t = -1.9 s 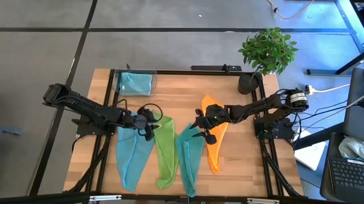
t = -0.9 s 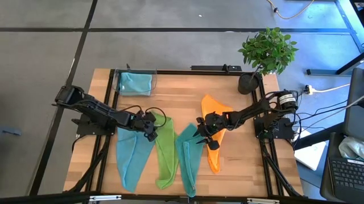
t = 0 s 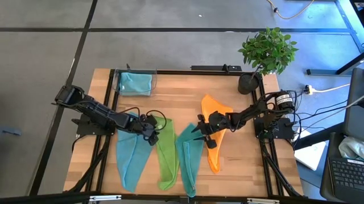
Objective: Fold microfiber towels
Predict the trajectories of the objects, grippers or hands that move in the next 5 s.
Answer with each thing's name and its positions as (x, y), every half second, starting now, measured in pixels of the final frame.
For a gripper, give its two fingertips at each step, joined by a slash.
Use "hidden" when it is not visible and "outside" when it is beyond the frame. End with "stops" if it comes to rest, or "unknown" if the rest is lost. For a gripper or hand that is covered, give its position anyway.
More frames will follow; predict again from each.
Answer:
robot's left gripper: (157, 129)/(160, 133) (157, 124)/(160, 128) (157, 131)/(157, 131) (157, 132)/(158, 133) (158, 132)/(158, 132) (157, 131)/(158, 133) (153, 132)/(153, 134) (151, 133)/(152, 134) (156, 128)/(156, 129) (147, 132)/(147, 133) (149, 130)/(147, 132)
robot's right gripper: (193, 140)/(191, 133) (194, 141)/(192, 134) (192, 141)/(190, 135) (192, 141)/(190, 135) (191, 137)/(189, 131) (191, 137)/(189, 131) (191, 137)/(190, 131) (191, 138)/(190, 131) (191, 138)/(190, 131) (191, 147)/(187, 141) (189, 145)/(186, 138)

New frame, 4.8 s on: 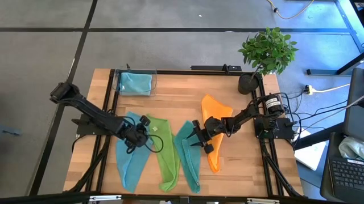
teal microfiber towel: (189, 152) (189, 152) (189, 152) (189, 152) (189, 152) (189, 152) (189, 152) (190, 148) (202, 142) (214, 135) (222, 131)
orange microfiber towel: (215, 129) (215, 129) (215, 129) (215, 129) (215, 129) (215, 129) (215, 129) (215, 129) (226, 126) (238, 123) (245, 121)
robot's left gripper: (147, 132)/(146, 133) (151, 129)/(148, 133) (155, 129)/(151, 133) (157, 130)/(153, 134) (156, 130)/(153, 133) (155, 130)/(154, 131) (155, 123)/(155, 123) (152, 120)/(152, 120) (151, 124)/(151, 124) (154, 121)/(154, 121) (160, 112)/(160, 112)
robot's right gripper: (190, 146)/(187, 139) (189, 144)/(186, 137) (189, 143)/(187, 136) (189, 142)/(187, 135) (189, 142)/(187, 135) (189, 142)/(187, 135) (186, 143)/(184, 136) (192, 140)/(191, 134) (215, 127)/(217, 121) (221, 122)/(223, 116) (190, 137)/(190, 129)

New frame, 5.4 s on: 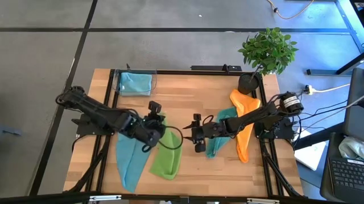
green microfiber towel: (166, 148) (166, 151) (166, 152) (166, 153) (166, 155) (166, 155) (166, 155) (166, 155) (166, 154) (168, 153) (175, 145)
robot's left gripper: (165, 118)/(165, 118) (164, 146)/(164, 146) (163, 148)/(163, 149) (162, 146)/(162, 146) (163, 144)/(163, 144) (163, 144)/(163, 144) (163, 144)/(163, 144) (163, 144)/(163, 144) (163, 144)/(163, 144) (161, 144)/(161, 144) (157, 145)/(157, 145)
robot's right gripper: (183, 137)/(183, 129) (178, 129)/(178, 121) (183, 145)/(180, 137) (182, 150)/(179, 141) (181, 148)/(179, 138) (179, 150)/(178, 141) (180, 151)/(179, 144) (179, 149)/(177, 143) (178, 146)/(177, 142) (181, 128)/(181, 128) (197, 119)/(197, 119)

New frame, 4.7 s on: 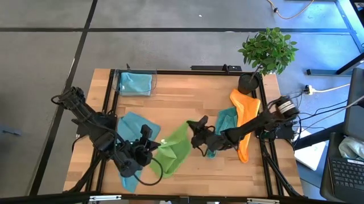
green microfiber towel: (171, 151) (177, 141) (178, 137) (178, 139) (179, 144) (177, 137) (171, 124) (173, 131) (178, 143) (185, 152) (190, 169)
robot's left gripper: (160, 145)/(160, 145) (156, 141)/(156, 141) (154, 134)/(154, 134) (152, 143)/(152, 143) (146, 154)/(146, 154) (149, 139)/(149, 139) (149, 135)/(149, 135) (150, 141)/(150, 141) (147, 151)/(147, 151) (160, 157)/(160, 157) (167, 184)/(167, 184)
robot's right gripper: (187, 122)/(187, 122) (200, 116)/(200, 116) (203, 105)/(203, 105) (204, 115)/(204, 115) (208, 120)/(208, 120) (198, 105)/(198, 104) (191, 87)/(191, 87) (198, 97)/(198, 97) (206, 117)/(206, 117) (206, 133)/(206, 133) (209, 163)/(209, 162)

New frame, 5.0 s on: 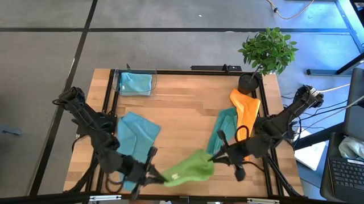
green microfiber towel: (190, 169) (187, 176) (182, 157) (178, 139) (176, 142) (176, 151) (175, 142) (175, 134) (176, 139) stops
robot's left gripper: (167, 184)/(167, 184) (163, 164)/(163, 164) (149, 123)/(149, 123) (149, 120)/(149, 120) (148, 155)/(148, 155) (146, 144)/(146, 144) (143, 119)/(143, 119) (143, 116)/(143, 116) (151, 135)/(151, 135) (152, 143)/(152, 143) (154, 144)/(154, 144)
robot's right gripper: (209, 163)/(209, 162) (205, 148)/(205, 147) (196, 106)/(197, 105) (194, 104)/(194, 103) (205, 141)/(205, 141) (204, 131)/(204, 131) (195, 105)/(195, 104) (194, 105)/(194, 104) (201, 122)/(201, 122) (204, 128)/(204, 128) (204, 134)/(204, 134)

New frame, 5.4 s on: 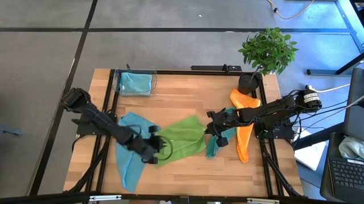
robot's left gripper: (167, 144)/(167, 146) (167, 136)/(167, 141) (169, 137)/(169, 142) (169, 142)/(168, 147) (170, 144)/(170, 148) (169, 145)/(169, 145) (157, 135)/(157, 135) (150, 111)/(150, 111) (146, 110)/(146, 110) (153, 127)/(153, 127) (155, 146)/(155, 146)
robot's right gripper: (204, 134)/(204, 133) (204, 134)/(204, 133) (204, 134)/(204, 133) (205, 134)/(205, 133) (205, 134)/(205, 134) (205, 134)/(205, 134) (199, 132)/(199, 132) (193, 113)/(193, 112) (191, 112)/(191, 112) (194, 122)/(194, 122) (199, 139)/(199, 138)

